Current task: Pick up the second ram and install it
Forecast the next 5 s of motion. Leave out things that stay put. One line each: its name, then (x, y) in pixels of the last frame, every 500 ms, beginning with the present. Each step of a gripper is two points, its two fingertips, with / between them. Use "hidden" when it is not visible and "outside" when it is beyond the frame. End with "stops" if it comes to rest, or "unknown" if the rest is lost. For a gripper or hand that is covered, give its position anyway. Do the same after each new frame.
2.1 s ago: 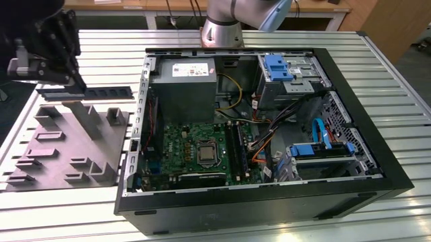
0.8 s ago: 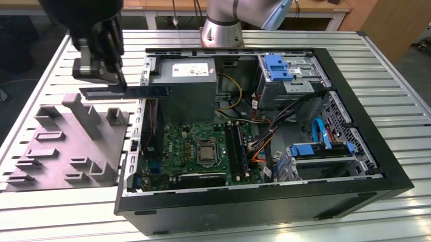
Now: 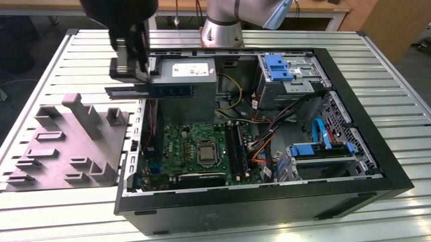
blue RAM stick: (150, 92) (160, 94) (171, 95) (181, 97) (193, 99) (204, 100) (213, 102) (217, 104) (218, 106) stops
gripper: (146, 95)/(145, 96) (159, 96)/(159, 97) (169, 98)/(169, 99) (178, 100)/(178, 101) (190, 102)/(190, 102) (201, 103)/(201, 103) (211, 104)/(211, 105) (215, 106)/(215, 107) (215, 108)/(215, 109) stops

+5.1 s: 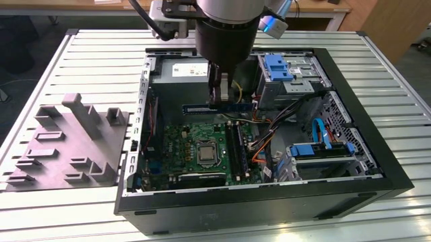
blue RAM stick: (218, 109) (221, 111) (223, 112) (224, 113) stops
gripper: (216, 111)/(216, 111) (219, 113)/(219, 114) (222, 114)/(222, 115) stops

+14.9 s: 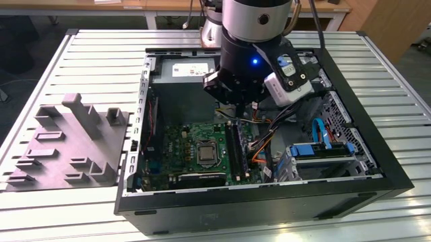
blue RAM stick: (240, 122) (241, 123) (241, 124) (241, 125) (241, 127) (240, 129) (239, 132) (239, 135) (238, 139) stops
gripper: (241, 117)/(240, 117) (241, 118)/(240, 118) (241, 119)/(241, 119) (242, 120)/(241, 120) (241, 122)/(241, 122) (241, 125)/(240, 125) (240, 128)/(240, 128) (240, 130)/(239, 130) (240, 133)/(239, 133) (240, 136)/(239, 136) (240, 136)/(239, 136)

